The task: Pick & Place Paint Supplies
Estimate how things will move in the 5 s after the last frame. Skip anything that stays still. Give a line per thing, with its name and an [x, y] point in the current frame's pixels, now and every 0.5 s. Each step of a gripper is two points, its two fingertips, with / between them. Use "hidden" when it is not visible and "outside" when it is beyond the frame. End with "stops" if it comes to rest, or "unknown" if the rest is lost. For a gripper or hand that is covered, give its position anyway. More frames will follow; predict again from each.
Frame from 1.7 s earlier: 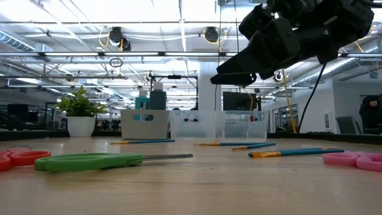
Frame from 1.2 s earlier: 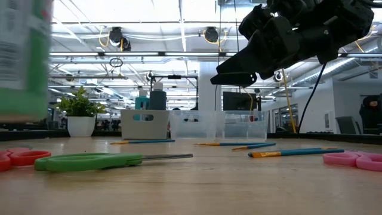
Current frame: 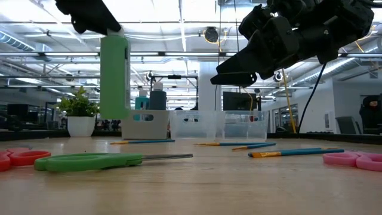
green paint bottle: [115, 74] [119, 80] [124, 85] [128, 86] [131, 68] [135, 49] [137, 31] [132, 20] [130, 29] [130, 38] [133, 50]
robot's left gripper: [122, 37]/[121, 31] [127, 47]/[129, 42] [131, 52]/[133, 49] [133, 55]/[136, 51] [130, 32]/[132, 27] [130, 12]/[133, 7] [128, 4]/outside outside outside [124, 11]/[129, 10] [128, 24]/[133, 23]

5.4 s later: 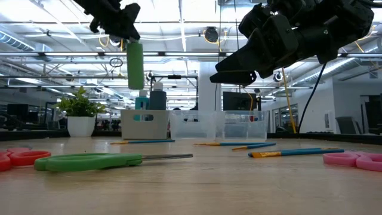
green paint bottle: [135, 64] [135, 80] [135, 88] [136, 91] [135, 103] [133, 109] [135, 111] stops
robot's left gripper: [134, 38]/[139, 37] [137, 55]/[142, 55] [138, 59]/[143, 59] [138, 65]/[143, 64] [135, 78]/[140, 77] [134, 84]/[139, 83] [137, 88]/[142, 87] [136, 90]/[143, 89] [136, 88]/[147, 85] [134, 62]/[143, 53] [121, 25]/[125, 9]

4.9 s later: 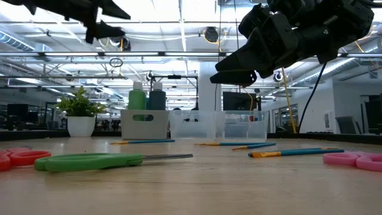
robot's left gripper: [125, 32]/[130, 17] [103, 16]/outside [89, 25]/[90, 9] [90, 51]/[93, 38] [103, 38]/[91, 17] [102, 20]/outside [85, 8]/outside [92, 29]/[72, 12] [87, 29]/[63, 12] [92, 48]/[73, 34] [93, 50]/[74, 34]

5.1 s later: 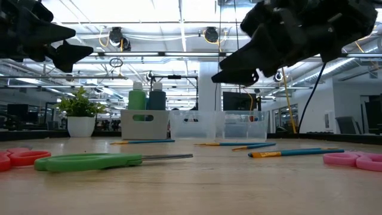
pink scissors: [357, 159] [357, 159] [357, 159] [357, 159] [349, 139] [310, 95] [229, 17] [211, 46] [202, 76] [203, 109] [193, 136]
robot's right gripper: [218, 63]/[214, 76] outside/[321, 77] outside outside/[375, 172] outside [323, 42]/[323, 42] outside [192, 9]/[192, 9] [193, 62]/[193, 62] [197, 93]/[197, 93] [195, 93]/[198, 95]

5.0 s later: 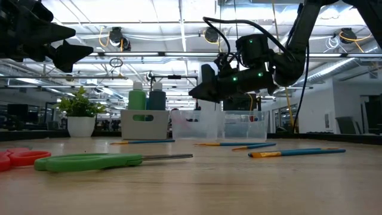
green scissors: [106, 161] [106, 161] [106, 161] [106, 161] [104, 159] [113, 163] [149, 158] [136, 156] [127, 156] [121, 157] [121, 156]
robot's right gripper: [195, 93]/[198, 95] [184, 71]/[188, 77] [162, 60]/[163, 72] [173, 129]/[166, 132] [181, 146]/[173, 145] [171, 139]/[174, 133] [159, 117]/[160, 121] [177, 140]/[174, 134] [143, 100]/[148, 104] [120, 133]/[128, 131] [152, 164]/[156, 158]

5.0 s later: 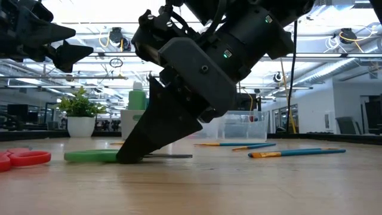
green scissors: [121, 156] [116, 155] [127, 148] [117, 88] [152, 64] [191, 60] [194, 78] [186, 100] [190, 106] [185, 105] [199, 90]
robot's right gripper: [152, 164]/[156, 158] [156, 164]/[157, 162] [147, 137]/[148, 136] [139, 88]/[140, 89] [167, 64]/[168, 66] [197, 61]/[198, 63] [200, 78]/[201, 79] [193, 99]/[194, 99] [198, 106]/[199, 106] [193, 103]/[194, 104] [204, 86]/[205, 87]

